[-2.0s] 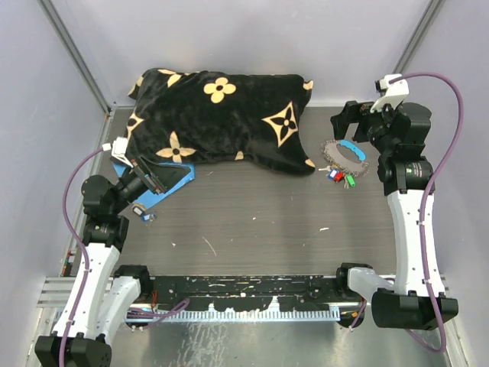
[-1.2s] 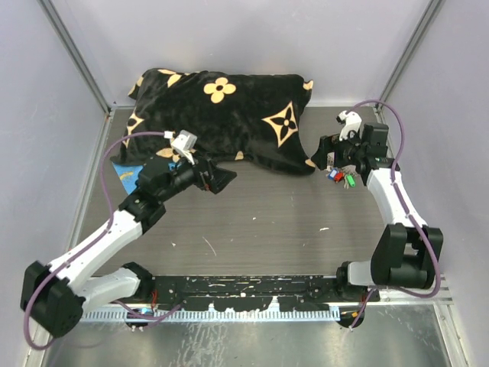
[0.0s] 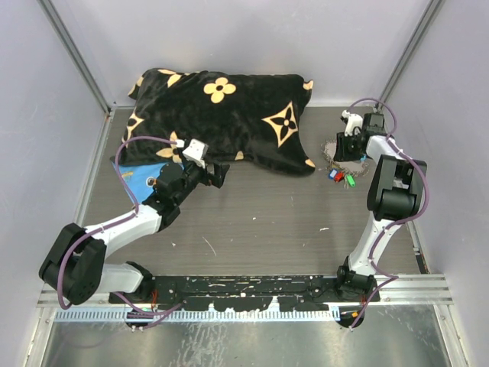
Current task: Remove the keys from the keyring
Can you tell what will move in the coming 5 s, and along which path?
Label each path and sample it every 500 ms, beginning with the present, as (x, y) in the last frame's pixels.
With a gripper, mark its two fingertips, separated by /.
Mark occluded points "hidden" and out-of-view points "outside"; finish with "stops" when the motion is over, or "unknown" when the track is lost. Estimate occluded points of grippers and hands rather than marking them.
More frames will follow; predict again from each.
metal keyring with blue handle and tagged keys: (345, 160) (345, 160) (345, 160) (345, 160) (339, 163) (331, 168) (320, 175) (289, 197) (276, 207) (278, 206) (284, 205)
robot's left gripper: (204, 153)/(228, 164) (204, 154)/(228, 165) (204, 153)/(228, 165) (204, 153)/(228, 164) (204, 153)/(228, 165) (204, 154)/(228, 165) (220, 156)/(238, 170) (238, 175)/(251, 188) (233, 188)/(247, 191) (240, 192)/(254, 194) (246, 189)/(260, 190)
robot's right gripper: (335, 160)/(341, 159) (349, 162)/(355, 162) (346, 165)/(351, 165) (346, 169)/(350, 169) (346, 169)/(346, 169) (344, 154)/(344, 154) (324, 158)/(324, 158) (285, 186)/(285, 186) (283, 198)/(283, 198) (292, 202)/(292, 202) (302, 202)/(302, 202)

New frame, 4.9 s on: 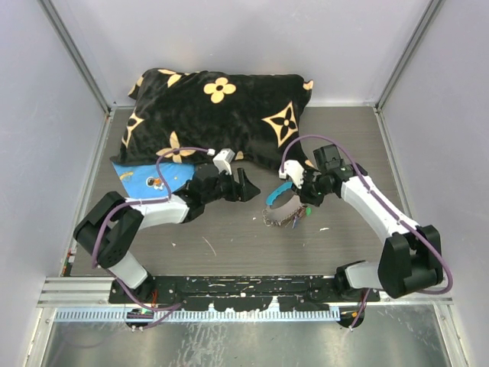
robot's right gripper: (302, 201)/(302, 201) (303, 205)/(310, 194) (287, 195)/(294, 185) (281, 193)/(286, 179) (284, 193)/(286, 177) (279, 196)/(279, 181) (292, 190)/(295, 180) (294, 189)/(298, 183) stops

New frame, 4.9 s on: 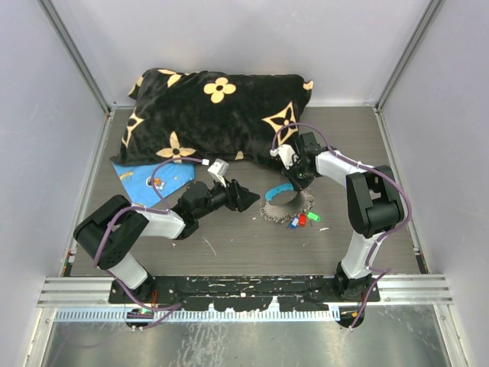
metal keyring with blue handle and tagged keys: (287, 204) (286, 204) (283, 205) (280, 207) (277, 208) (275, 209) (273, 210) (271, 209) (253, 199) (225, 198) (210, 211)
robot's left gripper: (248, 190)/(259, 195) (249, 189)/(259, 194) (249, 189)/(260, 194) (254, 191)/(264, 199) (261, 194)/(268, 200) (266, 198)/(273, 201) (272, 200)/(273, 200) (269, 202)/(270, 203) (259, 194)/(260, 194) (230, 192)/(231, 193) (215, 204)/(216, 205)
robot's right gripper: (296, 189)/(298, 187) (294, 187)/(295, 187) (290, 184)/(290, 184) (284, 184)/(285, 183) (281, 184)/(281, 183) (279, 185)/(279, 184) (277, 185)/(277, 185) (275, 188)/(276, 182) (291, 178)/(293, 165) (284, 206)/(283, 184) (272, 209)/(273, 189)

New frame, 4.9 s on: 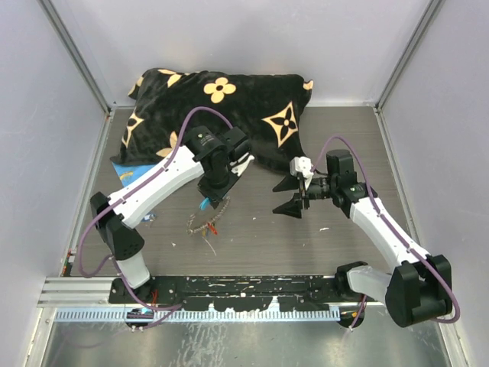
metal keyring with blue handle and tagged keys: (209, 213) (218, 197) (231, 189) (233, 187) (232, 189) (231, 193) (233, 196) (235, 198) (236, 196) (235, 193) (234, 192)
robot's left gripper: (214, 206)/(215, 207) (221, 190)/(222, 191) (232, 182)/(233, 183) (236, 181)/(237, 182) (233, 181)/(234, 182) (231, 185)/(231, 185) (235, 191)/(235, 192) (237, 191)/(237, 192) (234, 187)/(235, 188) (236, 184)/(237, 184) (234, 182)/(235, 183)
robot's right gripper: (273, 210)/(273, 190) (265, 209)/(264, 188) (256, 208)/(254, 188) (247, 202)/(249, 189) (254, 186)/(257, 179) (259, 204)/(258, 189) (257, 216)/(254, 203) (254, 206)/(253, 196) (252, 205)/(252, 196) (250, 206)/(249, 199) (250, 202)/(250, 200)

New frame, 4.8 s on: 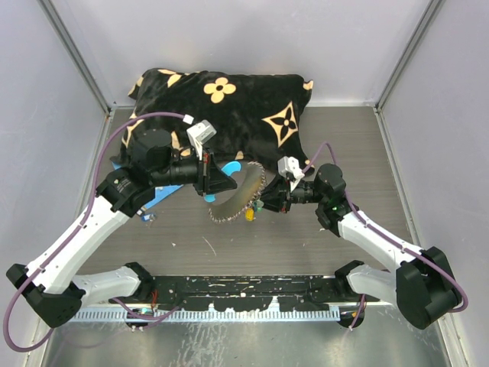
metal keyring with blue handle and tagged keys: (235, 192) (233, 192) (230, 191) (230, 192) (231, 193) (229, 192) (227, 190) (230, 188) (236, 187) (237, 183) (237, 182)
robot's left gripper: (236, 183)/(236, 184) (232, 182)/(232, 183) (230, 182)/(230, 182) (230, 183)/(231, 183) (231, 184)/(231, 185) (233, 184)/(234, 185) (231, 183)/(232, 183) (222, 179)/(223, 180) (237, 178)/(237, 178) (231, 174)/(231, 175) (230, 178)/(231, 179)
robot's right gripper: (249, 202)/(249, 200) (250, 201)/(250, 199) (251, 203)/(251, 200) (252, 197)/(252, 192) (252, 197)/(252, 193) (249, 204)/(249, 198) (248, 202)/(248, 201) (255, 186)/(256, 185) (266, 171)/(266, 170) (270, 179)/(270, 178) (269, 183)/(269, 181)

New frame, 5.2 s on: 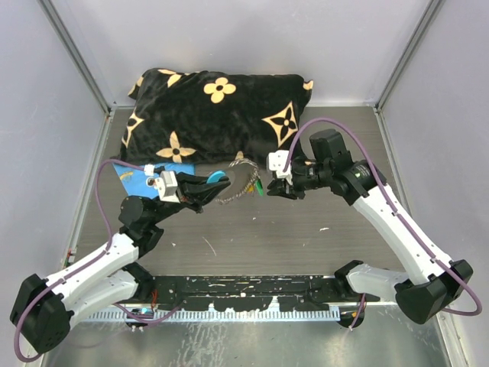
robot's left gripper: (228, 178)/(229, 179) (223, 180)/(224, 181) (225, 179)/(226, 180) (229, 186)/(230, 186) (228, 184)/(229, 185) (227, 171)/(228, 171) (227, 162)/(228, 162) (232, 163)/(232, 162) stops
robot's right gripper: (268, 193)/(268, 188) (269, 199)/(268, 187) (268, 202)/(267, 191) (261, 195)/(261, 190) (260, 200)/(260, 193) (259, 207)/(259, 201) (255, 210)/(255, 202) (253, 202)/(253, 193) (252, 200)/(252, 192) (258, 195)/(258, 187) (258, 196)/(258, 188)

